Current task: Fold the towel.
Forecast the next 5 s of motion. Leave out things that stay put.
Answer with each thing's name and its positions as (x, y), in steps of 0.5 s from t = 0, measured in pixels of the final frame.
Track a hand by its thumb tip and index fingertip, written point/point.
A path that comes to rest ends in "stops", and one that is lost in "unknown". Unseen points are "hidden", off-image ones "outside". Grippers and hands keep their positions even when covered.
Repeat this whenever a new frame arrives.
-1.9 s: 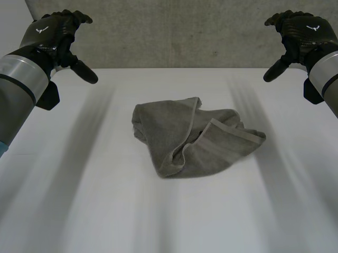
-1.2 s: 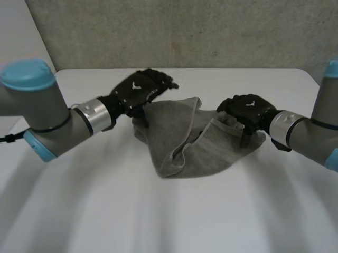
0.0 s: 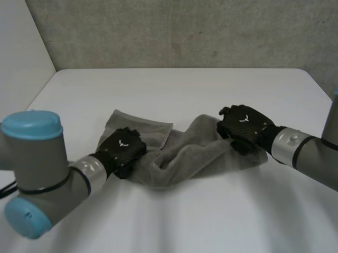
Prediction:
gray towel: (178, 150) (181, 158) (181, 158) (181, 127) (186, 98) (194, 128) (192, 146) (190, 149) (191, 150) (192, 153) (191, 153)
left hand: (138, 163)/(145, 149) (159, 155)/(178, 123) (144, 155)/(156, 140) (121, 107)/(129, 91) (124, 108)/(132, 96) (133, 147)/(144, 126) (127, 171)/(138, 147) (122, 191)/(134, 166) (118, 187)/(128, 168) (111, 184)/(119, 167) (105, 170)/(111, 162)
right hand: (232, 144)/(222, 137) (238, 157)/(227, 149) (237, 166)/(226, 158) (233, 107)/(220, 96) (254, 91)/(245, 79) (264, 133)/(253, 108) (259, 170)/(241, 128) (229, 194)/(203, 157) (222, 184)/(207, 172) (241, 191)/(225, 175) (256, 194)/(232, 158)

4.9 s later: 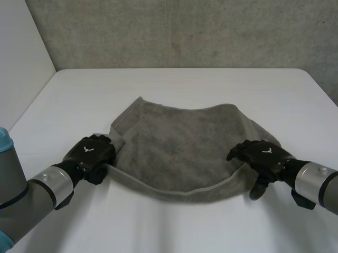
gray towel: (191, 153) (192, 152) (193, 151) (194, 150) (194, 155) (193, 157) (193, 155) (192, 154) (187, 138) (187, 112) (187, 134)
left hand: (106, 170)/(111, 162) (102, 169)/(108, 161) (99, 168)/(104, 160) (96, 168)/(101, 159) (97, 182)/(105, 168) (95, 186)/(103, 171) (91, 182)/(98, 171) (87, 178)/(92, 170) (72, 139)/(76, 131) (54, 81)/(60, 67) (69, 121)/(74, 110)
right hand: (253, 197)/(228, 159) (266, 182)/(247, 156) (278, 167)/(265, 152) (290, 152)/(284, 149) (296, 171)/(285, 154) (297, 177)/(285, 158) (295, 175)/(286, 161) (293, 172)/(286, 163) (312, 136)/(305, 129) (318, 79)/(310, 71) (321, 96)/(314, 90)

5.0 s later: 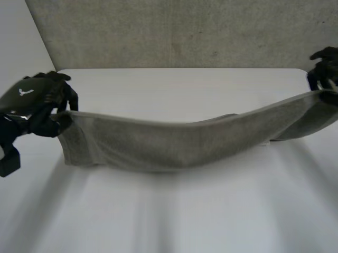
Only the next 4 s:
gray towel: (187, 134) (187, 129) (187, 123) (186, 117) (195, 132) (197, 144) (193, 146) (191, 144) (189, 141)
left hand: (69, 121)/(74, 110) (71, 113)/(75, 103) (72, 104)/(76, 96) (73, 96)/(77, 90) (76, 119)/(80, 112) (89, 131)/(93, 125) (98, 132)/(103, 120) (98, 133)/(104, 109) (97, 133)/(105, 98)
right hand: (321, 96)/(314, 90) (311, 93)/(305, 87) (302, 90)/(296, 84) (292, 87)/(287, 81) (315, 107)/(309, 102) (299, 118)/(293, 113) (276, 119)/(267, 107) (273, 118)/(261, 96) (269, 118)/(254, 84)

